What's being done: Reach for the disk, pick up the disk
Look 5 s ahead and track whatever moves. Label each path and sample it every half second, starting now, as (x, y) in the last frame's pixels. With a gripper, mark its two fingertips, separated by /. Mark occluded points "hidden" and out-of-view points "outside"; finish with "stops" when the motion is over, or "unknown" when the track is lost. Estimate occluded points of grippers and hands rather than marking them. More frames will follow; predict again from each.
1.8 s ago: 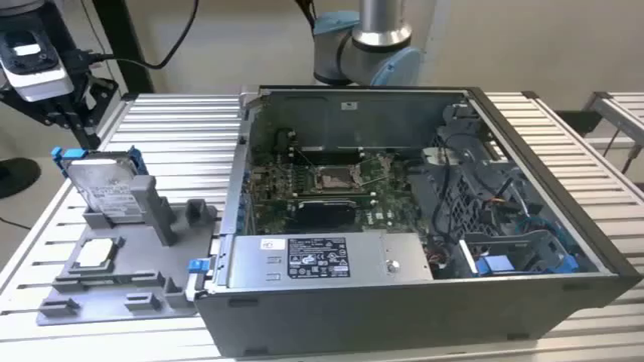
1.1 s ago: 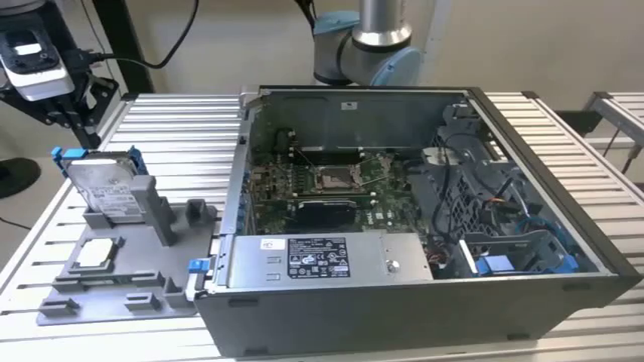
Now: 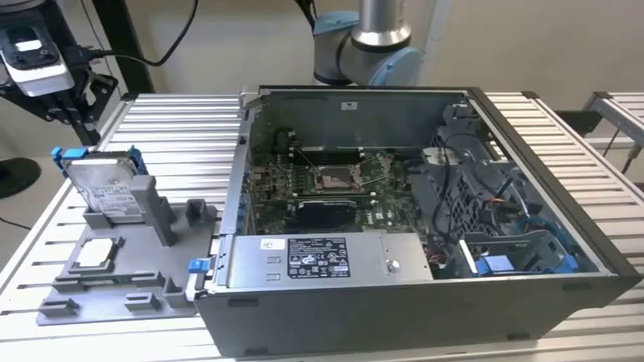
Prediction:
black robot gripper: (88, 144)/(95, 142) (77, 143)/(85, 141) (68, 143)/(75, 141) (59, 144)/(66, 142) (57, 144)/(64, 142) stops

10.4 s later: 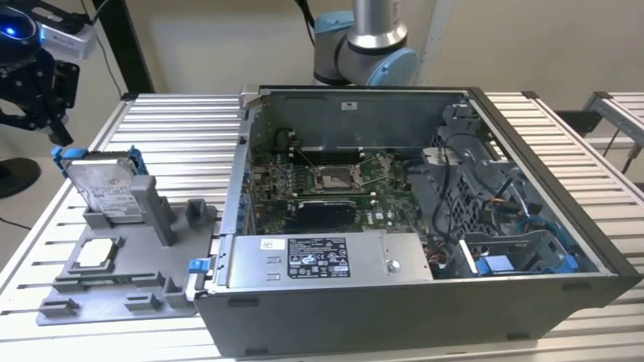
black robot gripper: (60, 144)/(66, 141) (60, 144)/(66, 141) (60, 144)/(66, 141) (60, 144)/(66, 141) (60, 145)/(66, 141) (60, 145)/(65, 141) (60, 145)/(65, 141) (58, 147)/(67, 139) (55, 150)/(69, 135) (52, 154)/(71, 131) (50, 155)/(71, 130)

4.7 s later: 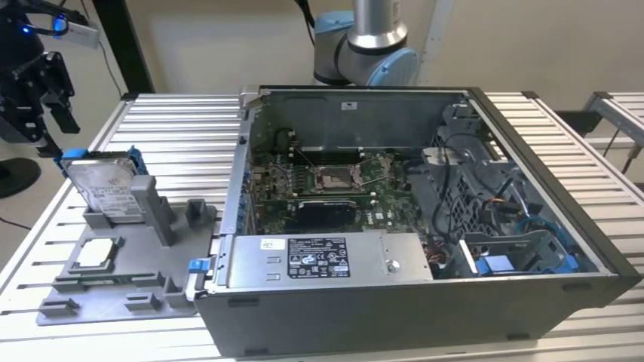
black robot gripper: (50, 155)/(71, 130) (50, 155)/(71, 130) (52, 157)/(73, 133) (57, 161)/(76, 136) (60, 164)/(79, 139) (64, 168)/(82, 143) (67, 172)/(85, 147) (71, 176)/(88, 151) (74, 179)/(91, 154) (77, 183)/(93, 158) (80, 187)/(96, 162)

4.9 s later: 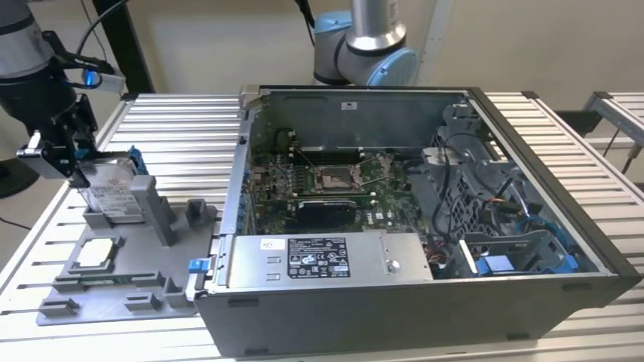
black robot gripper: (79, 186)/(96, 161) (82, 188)/(97, 164) (83, 190)/(98, 166) (84, 190)/(98, 168) (85, 189)/(96, 171) (86, 188)/(95, 173) stops

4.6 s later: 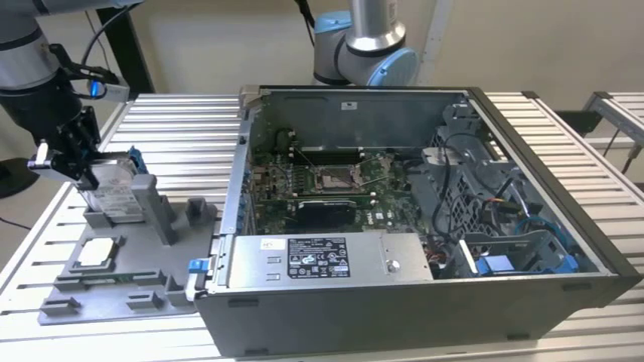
hard disk in blue caddy: (109, 185) (107, 182) (106, 179) (105, 176) (104, 173) (102, 171) (102, 170) (102, 170) (102, 170) (101, 168) (100, 162)
black robot gripper: (88, 187)/(94, 176) (85, 183)/(91, 172) (82, 179)/(88, 168) (80, 175)/(86, 164) (77, 171)/(83, 160) (75, 168)/(81, 157) (74, 168)/(80, 157) (74, 168)/(80, 157) (74, 167)/(80, 156) (74, 165)/(80, 154) (72, 159)/(78, 148)

